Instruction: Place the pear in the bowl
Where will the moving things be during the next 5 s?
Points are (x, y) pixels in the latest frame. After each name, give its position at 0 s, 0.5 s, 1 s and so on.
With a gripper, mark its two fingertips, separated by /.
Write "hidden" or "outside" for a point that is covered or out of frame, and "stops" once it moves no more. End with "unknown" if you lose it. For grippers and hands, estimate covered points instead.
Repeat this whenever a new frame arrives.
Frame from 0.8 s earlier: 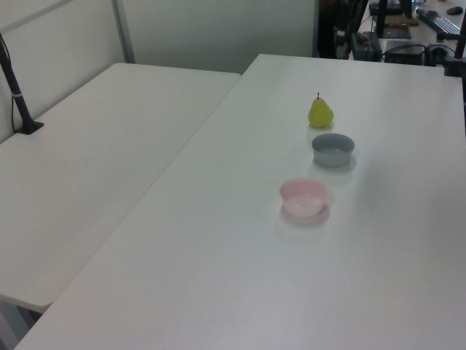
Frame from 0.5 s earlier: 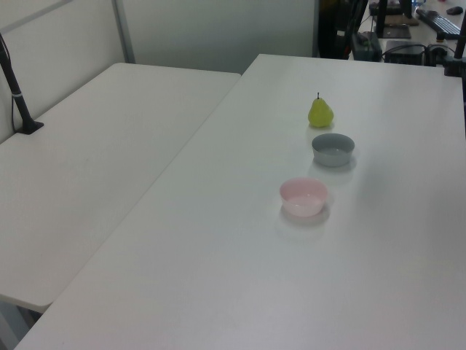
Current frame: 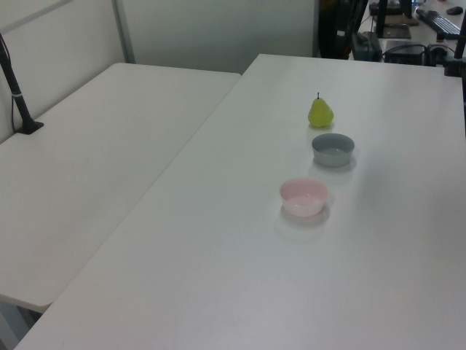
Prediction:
green pear: (320, 114) (320, 114) (320, 114) (320, 114) (320, 114) (320, 114) (320, 114) (320, 114) (322, 95) (333, 62) (335, 46)
gripper: (348, 35)/(339, 45) (348, 34)/(341, 45) (349, 35)/(348, 48) (338, 46)/(341, 61) (327, 76)/(324, 90) (325, 97)/(322, 112) (324, 107)/(322, 119) (324, 108)/(322, 119) (324, 93)/(322, 104) (334, 60)/(333, 70) (339, 42)/(338, 51)

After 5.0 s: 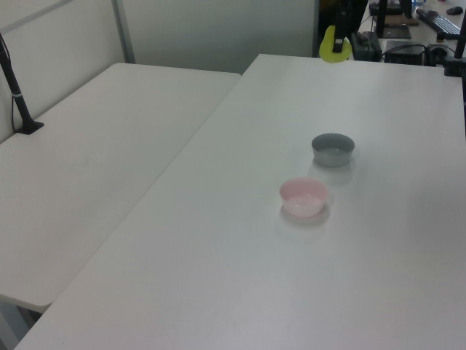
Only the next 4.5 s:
green pear: (335, 46) (328, 76) (320, 124) (309, 157) (304, 184) (308, 192) stops
gripper: (339, 42)/(337, 52) (331, 74)/(330, 83) (321, 118)/(323, 129) (307, 159)/(308, 173) (304, 176)/(303, 190) (302, 173)/(299, 191) (310, 133)/(305, 150) (338, 69)/(327, 82) (360, 38)/(350, 49) (355, 36)/(346, 47)

